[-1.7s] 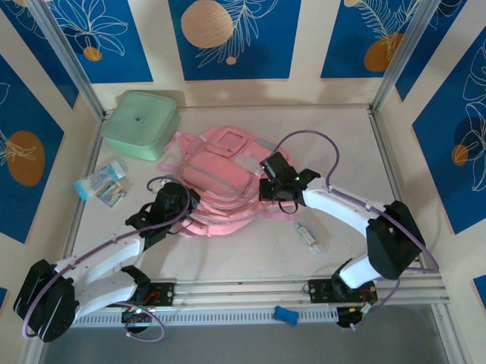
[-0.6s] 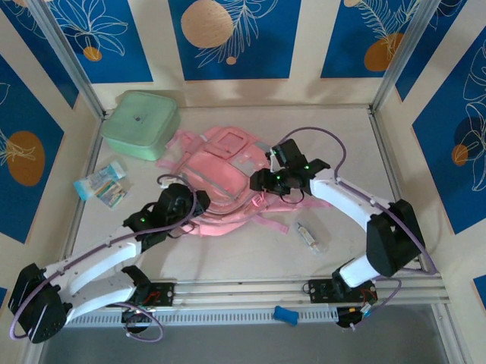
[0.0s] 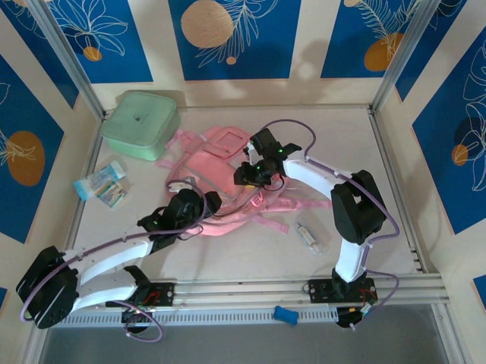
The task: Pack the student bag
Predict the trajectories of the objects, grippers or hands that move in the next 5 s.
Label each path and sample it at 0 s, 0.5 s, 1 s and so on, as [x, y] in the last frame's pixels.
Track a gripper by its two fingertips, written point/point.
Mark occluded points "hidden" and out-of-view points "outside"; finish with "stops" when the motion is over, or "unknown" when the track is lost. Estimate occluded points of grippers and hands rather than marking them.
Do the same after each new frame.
pink backpack: [228, 180] [235, 175] [241, 170] [237, 171] [236, 171] [235, 172] [235, 172] [235, 172] [232, 173] stops
robot's left gripper: [205, 201]/[216, 196] [208, 185]/[218, 180] [202, 170]/[220, 165] [213, 196]/[240, 193] [210, 191]/[237, 182] [201, 190]/[220, 185] [214, 189]/[228, 186] [219, 187]/[224, 186] [216, 188]/[216, 188] [225, 194]/[225, 194] [221, 194]/[221, 194]
robot's right gripper: [237, 183]/[245, 184] [244, 176]/[245, 176] [247, 174]/[247, 174] [245, 176]/[245, 176] [244, 174]/[244, 174] [242, 174]/[242, 174] [242, 174]/[242, 174] [241, 174]/[242, 174] [243, 174]/[243, 174] [247, 166]/[247, 166] [248, 159]/[250, 160]

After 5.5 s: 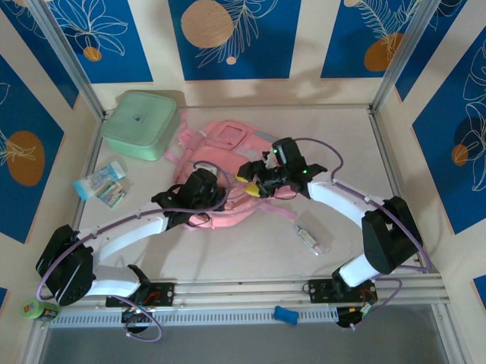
pink backpack: [231, 173] [231, 173] [231, 175] [232, 175] [233, 174] [235, 175] [237, 175] stops
robot's left gripper: [223, 195]/[224, 195] [224, 196]/[224, 196] [246, 197]/[246, 197] [211, 197]/[211, 197] [214, 202]/[215, 202] [215, 200]/[215, 201] [213, 198]/[213, 198] [210, 198]/[210, 198] [213, 193]/[213, 193] [228, 214]/[238, 218] [250, 233]/[261, 236]
robot's right gripper: [238, 177]/[247, 187] [237, 179]/[239, 181] [250, 170]/[250, 170] [262, 158]/[263, 158] [256, 171]/[265, 180] [237, 178]/[247, 189] [240, 179]/[241, 180] [255, 176]/[255, 176] [257, 173]/[262, 177] [281, 192]/[300, 200] [295, 229]/[319, 241]

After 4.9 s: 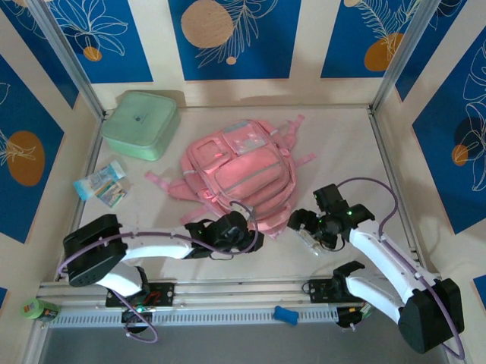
small clear stationery package: [312, 234] [312, 236] [311, 238] [307, 240] [300, 242] [300, 239] [301, 236] [301, 234] [300, 223] [300, 220] [297, 217]
robot's left gripper: [249, 233]/[261, 237] [245, 229]/[258, 231] [237, 225]/[257, 229] [228, 223]/[253, 226] [224, 222]/[249, 226] [223, 222]/[248, 225] [223, 223]/[248, 226] [218, 215]/[243, 219] [223, 181]/[245, 197] [238, 178]/[254, 196] [235, 174]/[245, 183]
robot's right gripper: [294, 226]/[318, 238] [292, 232]/[316, 244] [299, 226]/[322, 241] [284, 240]/[309, 250] [288, 245]/[311, 250] [290, 245]/[308, 248] [292, 247]/[306, 248] [296, 237]/[309, 239] [294, 224]/[306, 227] [293, 221]/[305, 225] [291, 219]/[302, 223]

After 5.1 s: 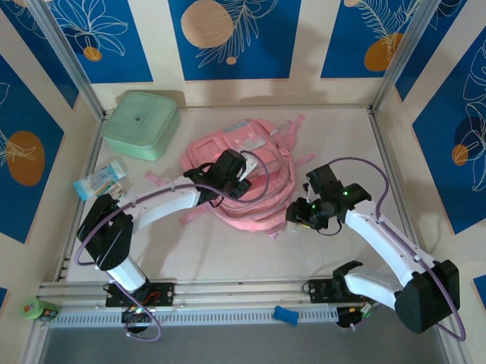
small clear stationery package: [296, 217] [287, 207] [280, 198] [273, 189] [267, 182] hidden hidden hidden hidden hidden hidden
robot's left gripper: [235, 174]/[245, 183] [246, 178]/[246, 179] [259, 175]/[259, 176] [259, 174]/[259, 174] [257, 174]/[258, 174] [256, 172]/[256, 172] [255, 172]/[256, 172] [252, 176]/[257, 177] [221, 183]/[233, 183] [197, 193]/[208, 189] [200, 196]/[210, 191]
robot's right gripper: [290, 219]/[302, 222] [282, 211]/[293, 214] [274, 185]/[285, 190] [266, 176]/[278, 182] [262, 180]/[267, 183] [269, 172]/[273, 175] [259, 172]/[261, 173] [275, 175]/[278, 177] [266, 201]/[280, 204] [228, 207]/[243, 207] [227, 203]/[238, 205]

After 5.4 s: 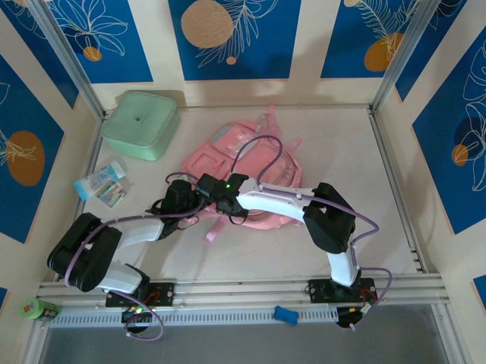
robot's left gripper: [202, 197]/[211, 192] [202, 191]/[210, 185] [200, 184]/[208, 178] [218, 197]/[227, 188] [234, 199]/[242, 190] [239, 193]/[241, 191] [235, 190]/[235, 190] [216, 189]/[216, 189] [217, 188]/[217, 188] stops
robot's right gripper: [234, 204]/[238, 205] [248, 208]/[248, 208] [253, 205]/[253, 205] [254, 207]/[254, 207] [256, 208]/[256, 208] [256, 208]/[257, 208] [268, 202]/[268, 202] [282, 207]/[283, 206] [245, 208]/[256, 203] [244, 204]/[248, 202] [263, 197]/[264, 196]

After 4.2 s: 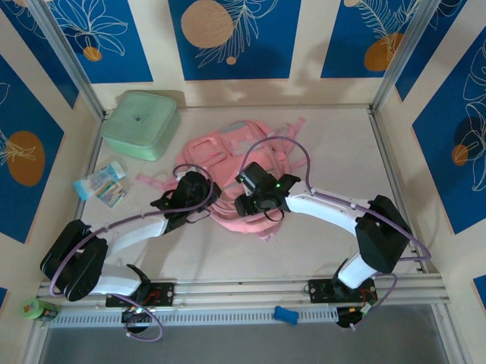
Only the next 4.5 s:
pink backpack: [237, 176] [237, 176] [236, 177] [245, 179] [253, 180] [253, 180] [253, 180] [251, 179] stops
robot's left gripper: [217, 188]/[217, 188] [217, 187]/[217, 187] [212, 182]/[212, 181] [208, 166]/[213, 163] [219, 194]/[227, 185] [221, 201]/[229, 190] [226, 196]/[230, 190] [220, 188]/[221, 188] [212, 186]/[220, 179] [135, 176]/[163, 169]
robot's right gripper: [242, 207]/[253, 202] [248, 201]/[248, 201] [273, 191]/[274, 191] [252, 208]/[253, 208] [251, 211]/[252, 210] [251, 210]/[252, 210] [251, 210]/[252, 210] [261, 207]/[262, 207] [268, 194]/[280, 193] [327, 177]/[352, 188]

